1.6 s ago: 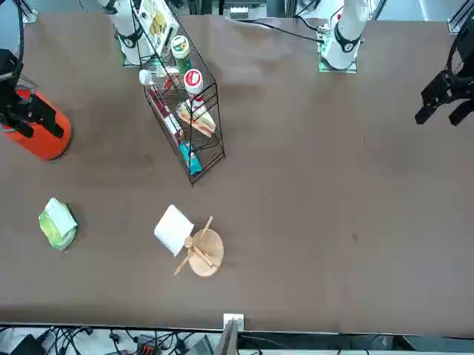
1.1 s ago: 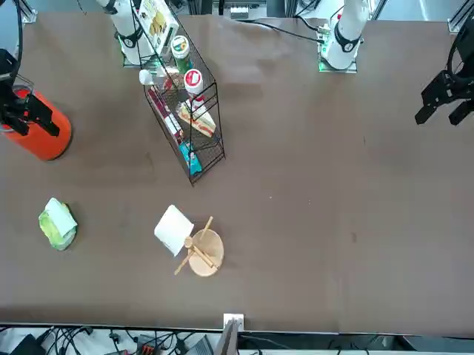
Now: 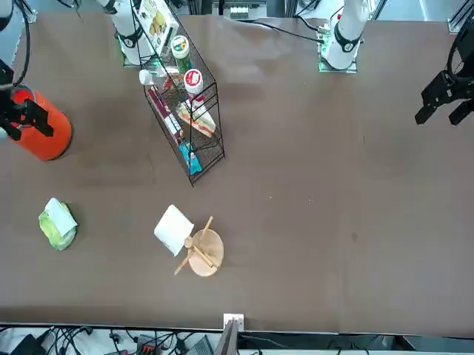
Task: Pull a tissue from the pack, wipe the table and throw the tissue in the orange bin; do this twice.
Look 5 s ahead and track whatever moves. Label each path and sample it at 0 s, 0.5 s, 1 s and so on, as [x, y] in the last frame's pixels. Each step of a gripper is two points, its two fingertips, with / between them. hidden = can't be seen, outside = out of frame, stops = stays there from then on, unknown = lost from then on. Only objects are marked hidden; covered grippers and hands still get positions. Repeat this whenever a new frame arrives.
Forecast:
left gripper: [51, 135]/[18, 139] [54, 143]/[25, 148] [57, 152]/[33, 156] [59, 161]/[39, 166] [60, 171]/[41, 178] [61, 181]/[43, 190] [62, 189]/[45, 201] [66, 194]/[49, 207] [68, 198]/[51, 211] [69, 201]/[53, 214] [69, 203]/[55, 215]

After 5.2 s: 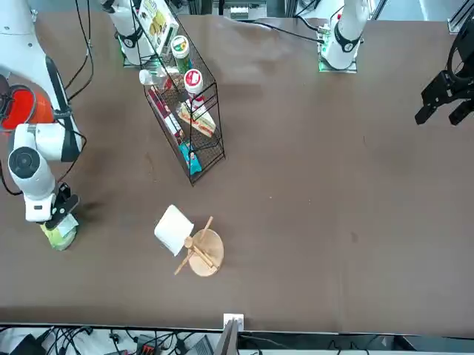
white tissue: [62, 217] [63, 217] [64, 217] [63, 217] [62, 217] [60, 217] [57, 217] [54, 217] [51, 216] [51, 214] [52, 208]
left gripper: [70, 204]/[56, 216] [67, 205]/[58, 214] [64, 207]/[60, 211] [62, 206]/[59, 209] [61, 205]/[58, 208] [59, 203]/[57, 206] [57, 200]/[55, 203] [54, 196]/[52, 199] [51, 192]/[48, 195] [49, 188]/[47, 191] [49, 183]/[48, 186]

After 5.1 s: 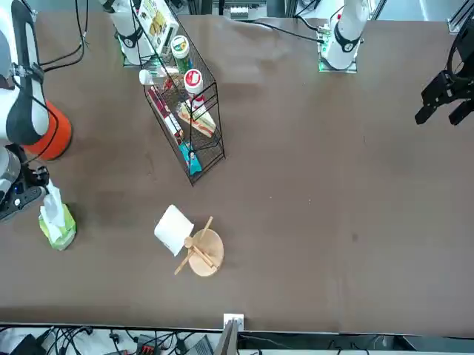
white tissue: [53, 206] [67, 194] [85, 188] [107, 183] [127, 186] [147, 189] [153, 185] [155, 177] [155, 176] stops
left gripper: [50, 181]/[48, 184] [64, 179]/[63, 183] [85, 176]/[84, 179] [110, 173]/[109, 176] [130, 177]/[129, 180] [151, 181]/[150, 183] [153, 177]/[152, 180] [155, 170]/[153, 172] [155, 168]/[153, 170] [155, 166]/[153, 169] [155, 164]/[153, 166]

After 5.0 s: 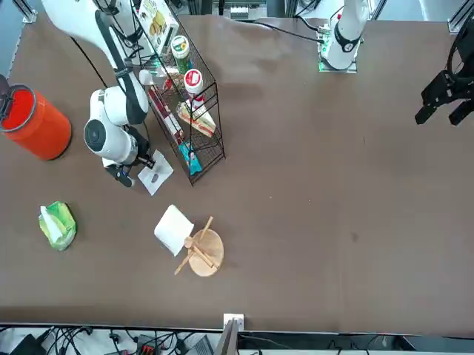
white tissue: [156, 173] [155, 171] [154, 167] [152, 163] [149, 158] [145, 154] [141, 150] [130, 147] [119, 144] [104, 139] [90, 129]
left gripper: [155, 164]/[153, 166] [153, 162]/[151, 164] [151, 158]/[149, 160] [150, 154]/[148, 157] [146, 151]/[145, 153] [142, 149]/[141, 152] [137, 148]/[136, 150] [124, 146]/[123, 149] [115, 145]/[113, 147] [101, 140]/[100, 143] [80, 130]/[78, 133]

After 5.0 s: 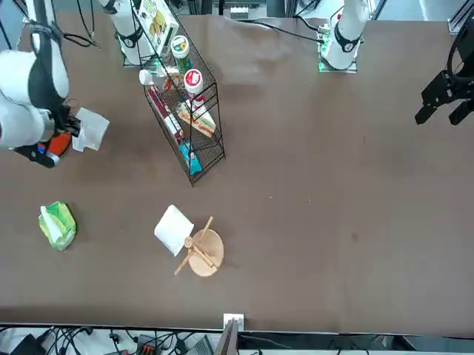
white tissue: [90, 129] [63, 117] [19, 98] [3, 87] [4, 92] [6, 95] hidden hidden hidden hidden hidden
left gripper: [80, 130]/[78, 133] [51, 116]/[50, 119] [4, 89]/[2, 92] outside outside outside outside outside [7, 146]/[0, 155] [17, 166]/[7, 170] [29, 189]/[16, 189]

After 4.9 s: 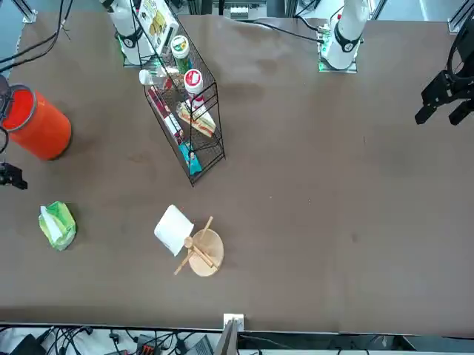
white tissue: [50, 224] [50, 224] [50, 224] [50, 224] [52, 225] [54, 225] [55, 226] [53, 223] [50, 220] [51, 211] [61, 190]
left gripper: [27, 186]/[13, 185] [37, 197]/[24, 203] [46, 204]/[34, 212] [52, 208]/[40, 216] [54, 210]/[44, 218] [56, 212]/[48, 219] [55, 216]/[52, 220] [50, 212]/[48, 215] [44, 206]/[42, 208] [46, 195]/[44, 198] [62, 180]/[61, 183]

